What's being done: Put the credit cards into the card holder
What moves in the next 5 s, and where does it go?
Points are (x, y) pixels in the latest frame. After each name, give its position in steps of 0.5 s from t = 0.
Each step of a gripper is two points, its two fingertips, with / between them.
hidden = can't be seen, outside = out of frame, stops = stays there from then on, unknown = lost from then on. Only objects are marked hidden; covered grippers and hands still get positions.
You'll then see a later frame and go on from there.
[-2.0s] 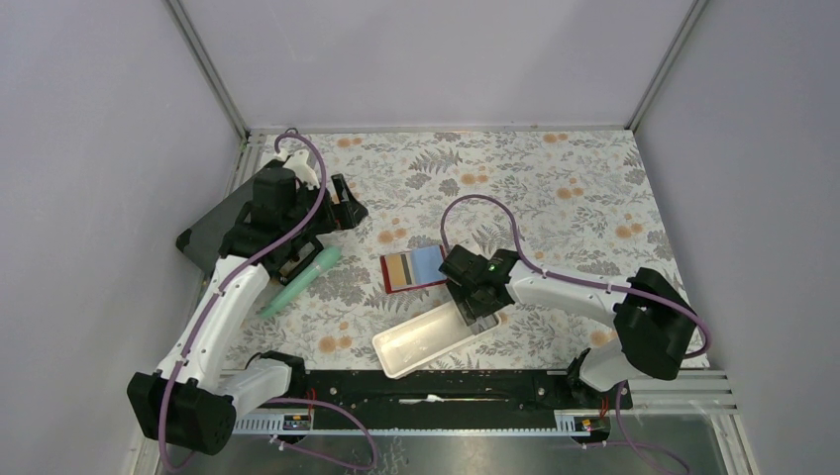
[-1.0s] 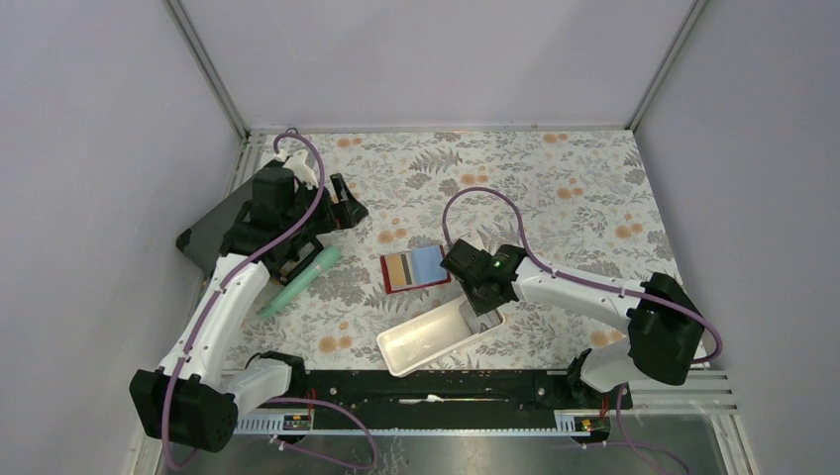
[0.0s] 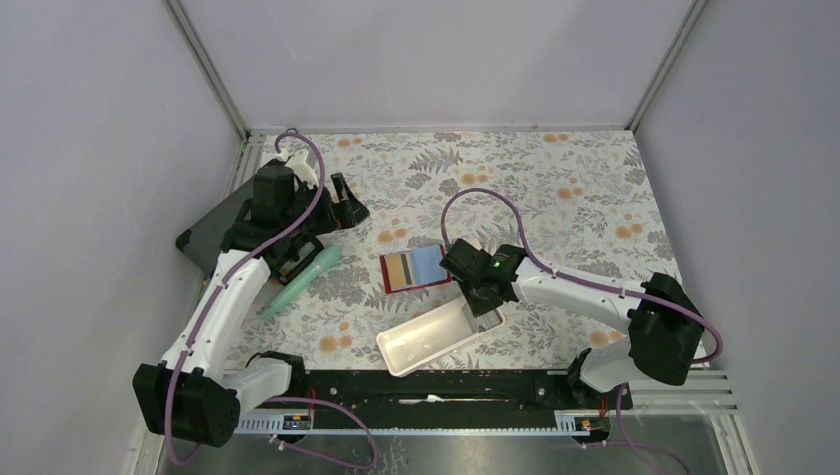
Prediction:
robot's right gripper: (478, 309)/(483, 307) (470, 306)/(499, 292) (476, 316)/(504, 300) (481, 311)/(503, 299) (484, 308)/(501, 299) (476, 312)/(505, 296) (480, 315)/(508, 298) (483, 310)/(507, 296) (487, 304)/(501, 296) (490, 302)/(494, 300) (485, 303)/(485, 303)

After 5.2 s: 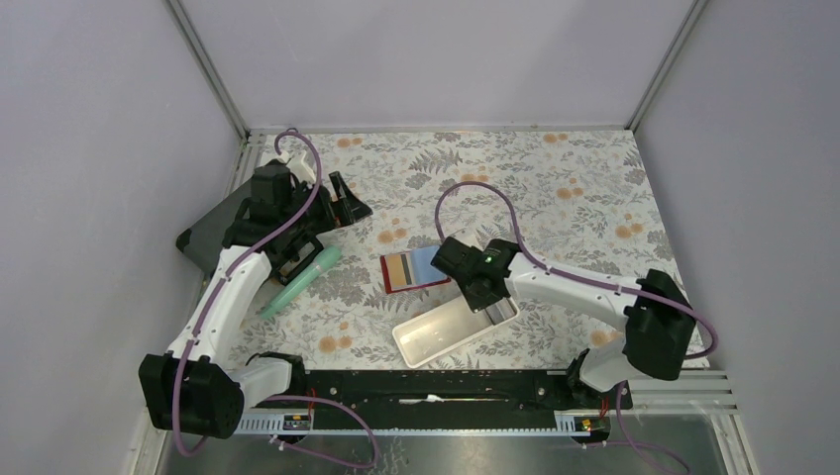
silver credit card: (490, 306) (439, 256) (407, 239) (404, 229) (407, 225) (408, 223) (402, 243) (406, 261) (406, 264) stops
robot's left gripper: (341, 218)/(370, 210) (369, 215)/(388, 214) (394, 210)/(388, 223) (396, 226)/(393, 230) (397, 226)/(397, 227) (399, 223)/(399, 223) (395, 241)/(396, 240) (399, 255)/(399, 255) (397, 256)/(398, 256) (399, 262)/(400, 261) (401, 266)/(401, 265)
robot's right gripper: (483, 301)/(483, 301) (441, 257)/(441, 257) (404, 237)/(404, 237) (411, 224)/(411, 224) (411, 222)/(411, 222) (436, 221)/(465, 218) (449, 247)/(470, 245) (453, 253)/(465, 251) (456, 254)/(459, 254) stops

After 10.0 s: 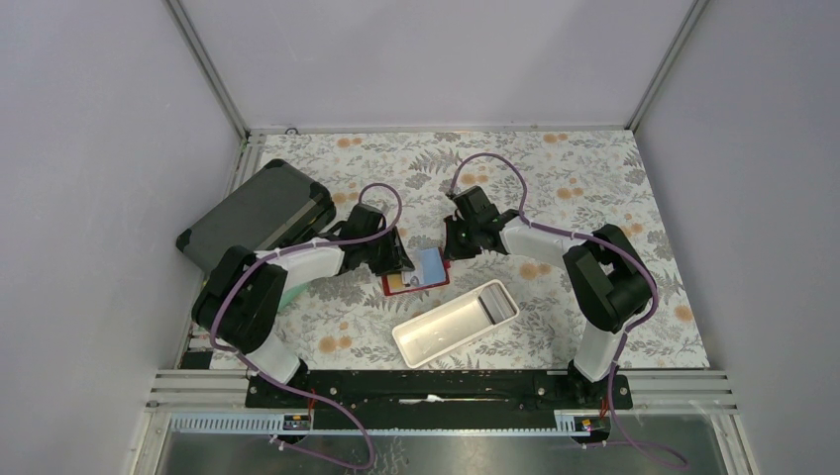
robot's left gripper: (404, 270)/(413, 267) (393, 269)/(416, 264) (396, 273)/(421, 269) (396, 272)/(426, 268) (393, 272)/(424, 269) (394, 272)/(424, 270) (396, 274)/(426, 271) (401, 274)/(430, 270) (403, 273)/(432, 270) (407, 273)/(435, 271) (409, 272)/(438, 272)

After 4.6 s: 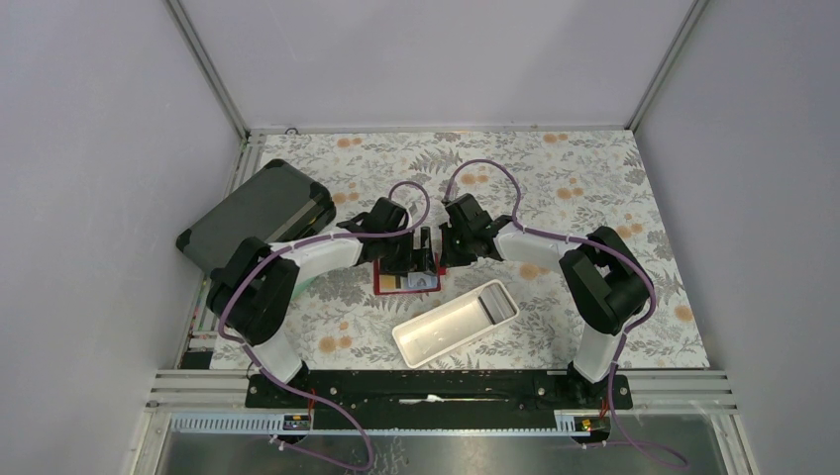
robot's left gripper: (408, 274)/(436, 272) (406, 267)/(436, 266) (399, 267)/(431, 264) (399, 273)/(428, 271) (401, 273)/(430, 270) (404, 272)/(431, 270) (403, 272)/(429, 270) (397, 271)/(423, 271) (387, 269)/(414, 270) (376, 271)/(400, 270) (379, 271)/(401, 269)

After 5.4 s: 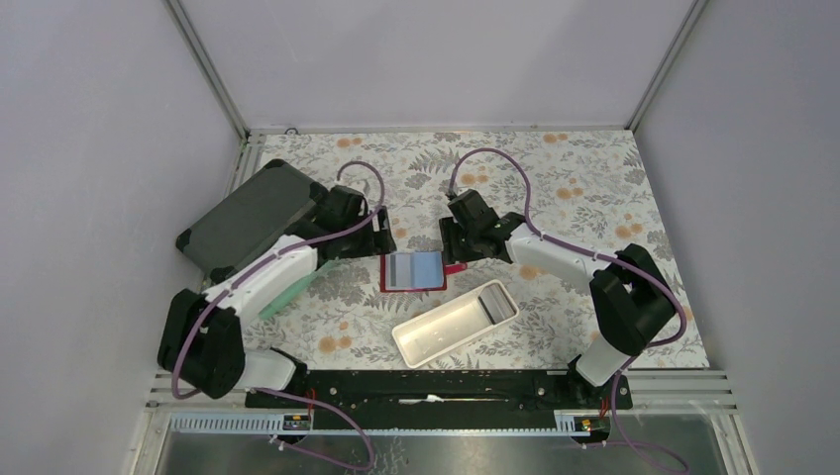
robot's left gripper: (366, 250)/(394, 247) (325, 224)/(361, 217) (317, 222)/(353, 214) (317, 224)/(353, 216) (319, 225)/(353, 216) (323, 228)/(357, 218) (326, 229)/(358, 219) stops
robot's right gripper: (445, 258)/(462, 255) (471, 268)/(503, 258) (487, 300)/(519, 290) (491, 305)/(522, 296) (495, 301)/(524, 292) (491, 300)/(519, 291) (489, 306)/(520, 294) (495, 306)/(523, 295) (499, 301)/(522, 292) (505, 297)/(513, 294) (502, 298)/(502, 298)

